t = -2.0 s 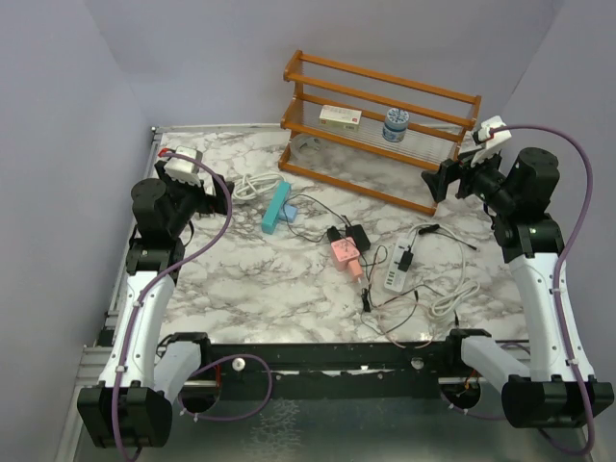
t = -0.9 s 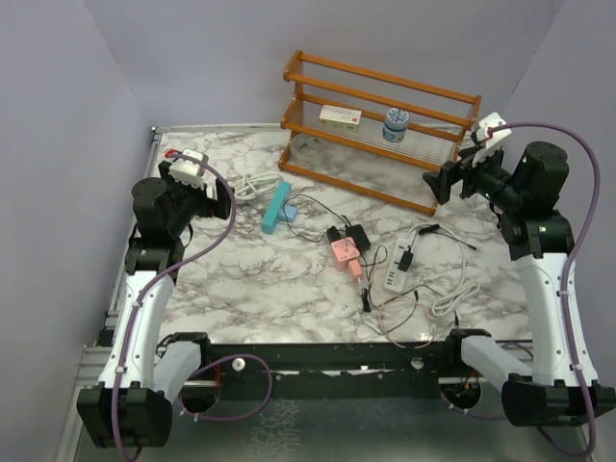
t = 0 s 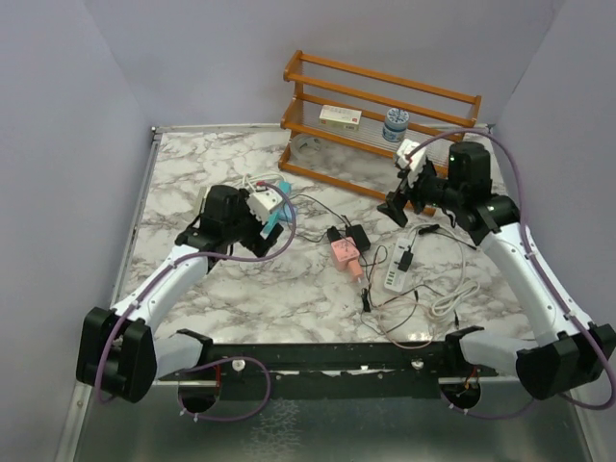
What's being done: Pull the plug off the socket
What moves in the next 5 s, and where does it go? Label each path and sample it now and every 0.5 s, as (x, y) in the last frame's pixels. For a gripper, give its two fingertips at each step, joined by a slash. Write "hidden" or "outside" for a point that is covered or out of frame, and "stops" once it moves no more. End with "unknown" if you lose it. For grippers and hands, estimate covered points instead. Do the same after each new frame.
teal power strip: (275, 207) (275, 207) (275, 207) (275, 207) (276, 207) (279, 212) (283, 228) (286, 231) stops
light blue plug: (289, 213) (289, 213) (289, 213) (289, 213) (289, 214) (291, 219) (292, 234) (296, 238) hidden hidden hidden
pink cube socket: (345, 253) (345, 253) (345, 253) (359, 244) (366, 241) (366, 242) (365, 245) hidden hidden hidden hidden
small black plug: (333, 234) (333, 234) hidden hidden hidden hidden hidden hidden (366, 222) stops
black power adapter brick: (358, 238) (358, 238) (358, 238) (377, 241) (386, 239) stops
coiled white cord: (255, 186) (255, 186) (255, 186) hidden hidden hidden (257, 187) (262, 186) (266, 187) stops
robot's left gripper: (254, 217)/(276, 241) (255, 222)/(277, 241) (247, 219)/(272, 233) (255, 214)/(276, 226) (264, 215)/(279, 223) (269, 219)/(278, 224) (268, 238)/(276, 243) stops
robot's right gripper: (377, 207)/(396, 175) (356, 241)/(367, 211) (323, 253)/(330, 224) (347, 241)/(358, 215) (338, 239)/(347, 211) (315, 237)/(326, 212) (298, 247)/(311, 229) (291, 258)/(304, 240) (289, 250)/(299, 236) stops

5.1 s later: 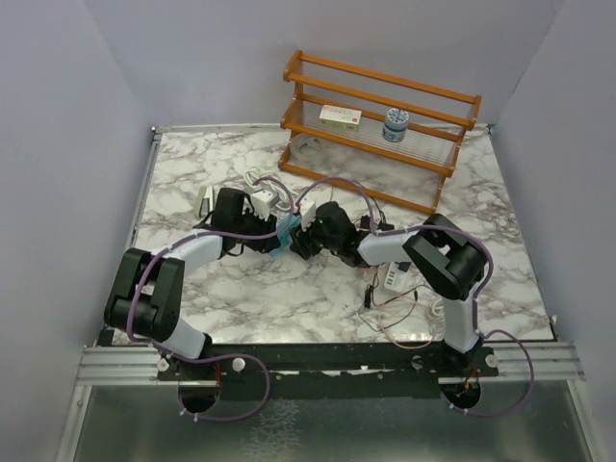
teal power strip: (287, 231) (286, 230) (284, 230) (281, 229) (276, 223) stops
light blue plug: hidden hidden hidden hidden (296, 242) (307, 233) (310, 237) (310, 237) (311, 237) (312, 239) (311, 242)
robot's left gripper: (270, 238)/(278, 243) (270, 237)/(278, 242) (268, 236)/(276, 240) (265, 235)/(274, 239) (262, 234)/(270, 238) (259, 228)/(281, 242) (284, 220)/(297, 235) (309, 248)/(313, 248) stops
robot's right gripper: (290, 248)/(299, 237) (290, 245)/(300, 235) (289, 247)/(299, 237) (288, 251)/(297, 241) (291, 253)/(299, 241) (303, 244)/(308, 230) (307, 249)/(310, 234) (308, 252)/(310, 236) (308, 252)/(309, 236) (308, 254)/(308, 237) (306, 257)/(306, 240)

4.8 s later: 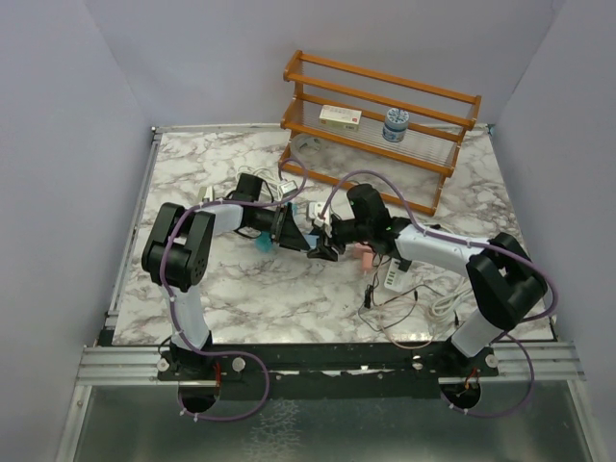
light blue plug: (312, 241) (309, 244) (301, 240) (262, 223) (217, 225) (206, 237) (203, 239) (201, 240) (201, 240) (201, 240) hidden
robot's left gripper: (310, 249)/(310, 247) (309, 250)/(309, 248) (302, 246)/(302, 245) (271, 223)/(273, 222) (202, 228)/(205, 225) (204, 242)/(207, 238) (198, 242)/(207, 233) (179, 240)/(198, 231) (179, 211)/(207, 217) (236, 208)/(259, 226) (251, 209)/(273, 229)
robot's right gripper: (307, 255)/(307, 239) (306, 258)/(306, 241) (305, 264)/(307, 232) (308, 259)/(311, 225) (309, 257)/(312, 223) (309, 257)/(312, 223) (310, 256)/(313, 222) (310, 255)/(314, 221) (313, 244)/(321, 211) (327, 229)/(340, 196) (365, 248)/(378, 216)

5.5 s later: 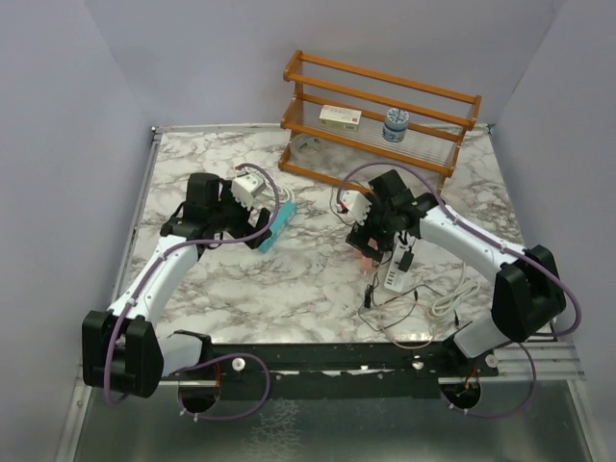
pink cube socket: (365, 244) (365, 244) (366, 241) (347, 258) (339, 262) (339, 263) (340, 263) (340, 260) (342, 259) (352, 265) (361, 267)
robot's right gripper: (364, 254)/(376, 225) (359, 256)/(374, 229) (355, 255)/(367, 231) (338, 277)/(336, 247) (337, 275)/(336, 241) (327, 267)/(334, 234) (332, 270)/(337, 235) (325, 265)/(331, 231) (325, 260)/(333, 226) (345, 268)/(353, 234) (355, 273)/(366, 241)

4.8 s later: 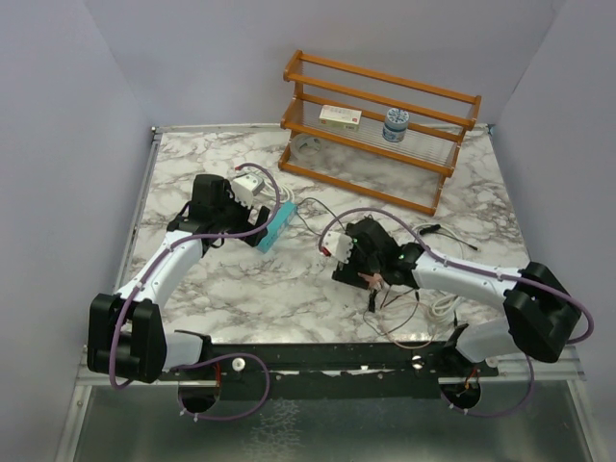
small black plug: hidden hidden (342, 246) (340, 246) (336, 248) (336, 254) (343, 263) stops
robot's left gripper: (242, 215)/(267, 232) (242, 215)/(267, 232) (242, 215)/(267, 232) (242, 216)/(267, 233) (246, 217)/(270, 234) (293, 234)/(305, 250) (332, 246)/(333, 274) (348, 261)/(344, 286) (350, 266)/(348, 276) (349, 263)/(346, 273) (345, 263)/(343, 272)
robot's right gripper: (352, 273)/(362, 240) (357, 277)/(368, 245) (357, 275)/(368, 247) (349, 274)/(360, 246) (351, 265)/(359, 245) (355, 271)/(358, 249) (366, 278)/(367, 256) (369, 283)/(370, 261) (369, 283)/(370, 261) (370, 281)/(370, 259) (368, 278)/(368, 256)

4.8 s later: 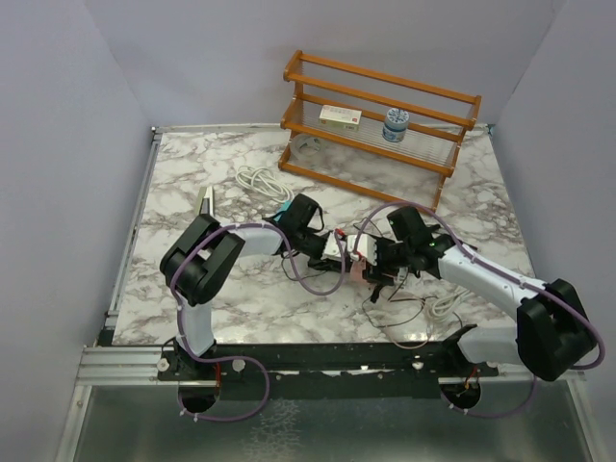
small black plug: (343, 266) (341, 267) (340, 266) (337, 263) (336, 264) (337, 263) (338, 262) (336, 262) (333, 263) (333, 253) (341, 224)
robot's left gripper: (346, 261)/(343, 270) (344, 263)/(342, 273) (342, 262)/(341, 271) (340, 259)/(338, 268) (338, 260)/(337, 269) (339, 261)/(338, 270) (340, 259)/(338, 268) (340, 263)/(339, 272) (336, 259)/(335, 268) (335, 255)/(335, 264) (352, 228)/(352, 237)
robot's right gripper: (368, 278)/(368, 256) (368, 278)/(368, 256) (366, 277)/(366, 255) (364, 274)/(365, 252) (364, 273)/(364, 251) (366, 273)/(365, 251) (367, 271)/(366, 249) (368, 274)/(367, 253) (374, 271)/(373, 250) (374, 273)/(375, 249) (373, 267)/(379, 232)

